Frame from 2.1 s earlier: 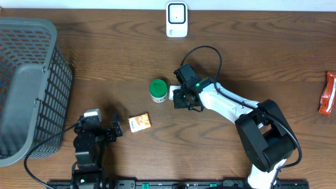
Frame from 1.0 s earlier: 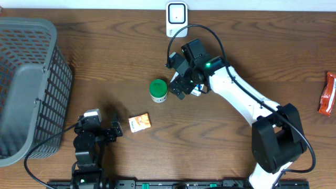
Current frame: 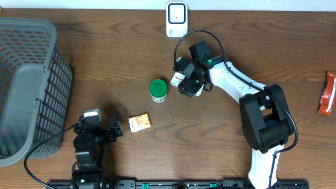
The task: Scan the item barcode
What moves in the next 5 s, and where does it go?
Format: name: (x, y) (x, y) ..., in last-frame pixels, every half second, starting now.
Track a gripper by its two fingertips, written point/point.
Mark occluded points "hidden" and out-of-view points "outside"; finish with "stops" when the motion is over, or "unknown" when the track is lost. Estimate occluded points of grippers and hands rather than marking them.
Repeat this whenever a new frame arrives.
white Panadol box: (187, 84) (187, 84) (186, 85) (184, 91) (184, 97) (188, 94) (190, 75) (192, 53) hidden hidden (175, 9)
robot's right gripper: (181, 91)/(191, 78) (182, 90)/(192, 77) (180, 87)/(186, 79) (179, 93)/(184, 88) (179, 97)/(184, 95) (182, 94)/(186, 94) (188, 80)/(192, 80) (185, 49)/(192, 44) (188, 23)/(194, 17) (185, 7)/(190, 2) (171, 11)/(174, 5)

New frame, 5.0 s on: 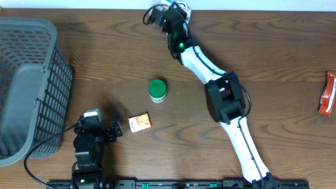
white Panadol box: (175, 9) (177, 7) (186, 6) hidden (307, 79) (314, 94) stops
robot's right gripper: (171, 11)/(174, 5) (172, 12)/(173, 6) (186, 1)/outside (268, 32)/(276, 28) (304, 80)/(312, 81) (320, 70)/outside (235, 45)/(256, 52) (152, 72)/(178, 72) (143, 78)/(168, 81) (144, 87)/(167, 90) (150, 95)/(169, 96)

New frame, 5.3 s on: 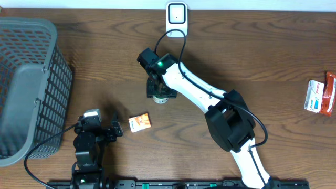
white jar with green lid: (160, 92) (162, 91) (165, 92) (175, 98) (188, 104) (189, 95) (179, 68) (169, 41) (174, 25) (180, 10) hidden
robot's right gripper: (153, 95)/(168, 95) (155, 96)/(171, 96) (156, 95)/(172, 95) (167, 101)/(182, 102) (178, 109)/(194, 110) (184, 110)/(199, 111) (166, 85)/(178, 86) (163, 40)/(173, 39) (172, 5)/(185, 1) (174, 11)/(187, 8) (175, 7)/(188, 4)

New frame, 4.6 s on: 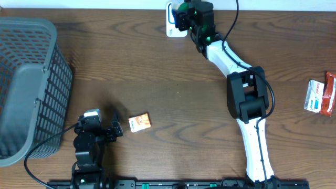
white jar with green lid: (181, 7) hidden hidden hidden (308, 79) stops
robot's left gripper: (90, 117)/(114, 113) (90, 117)/(114, 113) (90, 117)/(114, 113) (90, 117)/(114, 113) (90, 117)/(114, 113) (90, 117)/(114, 113) (90, 117)/(114, 113) (91, 107)/(117, 106) (89, 94)/(119, 101) (62, 115)/(95, 111) (51, 126)/(83, 115)
robot's right gripper: (174, 9)/(187, 6) (175, 9)/(189, 6) (238, 0)/(256, 1) (304, 51)/(320, 58) (298, 78)/(313, 87) (318, 37)/outside (229, 41)/(256, 48) (169, 82)/(195, 80) (152, 101)/(177, 97) (140, 103)/(165, 99) (130, 119)/(154, 113)

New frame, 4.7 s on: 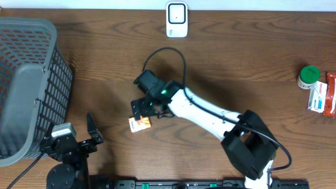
small orange and white packet: (140, 123) (138, 123) hidden (151, 127) (163, 123) (168, 128) (170, 130) (170, 131) (173, 134) (181, 126) (183, 112)
robot's left gripper: (54, 124)/(86, 114) (51, 127)/(82, 115) (52, 128)/(83, 117) (54, 131)/(85, 120) (57, 134)/(87, 124) (64, 148)/(93, 139) stops
robot's right gripper: (133, 115)/(157, 110) (128, 119)/(151, 113) (126, 127)/(148, 120) (136, 128)/(152, 123) (155, 124)/(174, 121) (164, 120)/(191, 116) (158, 123)/(184, 123) (163, 131)/(179, 131) (164, 133)/(175, 133) (173, 124)/(185, 126) (178, 115)/(189, 117)

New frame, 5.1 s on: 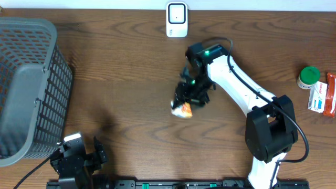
small orange and white packet: (182, 109) (171, 49) (173, 33) (175, 17) hidden hidden hidden hidden hidden hidden hidden
robot's right gripper: (173, 106)/(183, 107) (167, 42)/(175, 42) (173, 8)/(182, 6) (174, 4)/(182, 4) (180, 17)/(188, 17) (272, 27)/(284, 29) outside outside outside outside outside

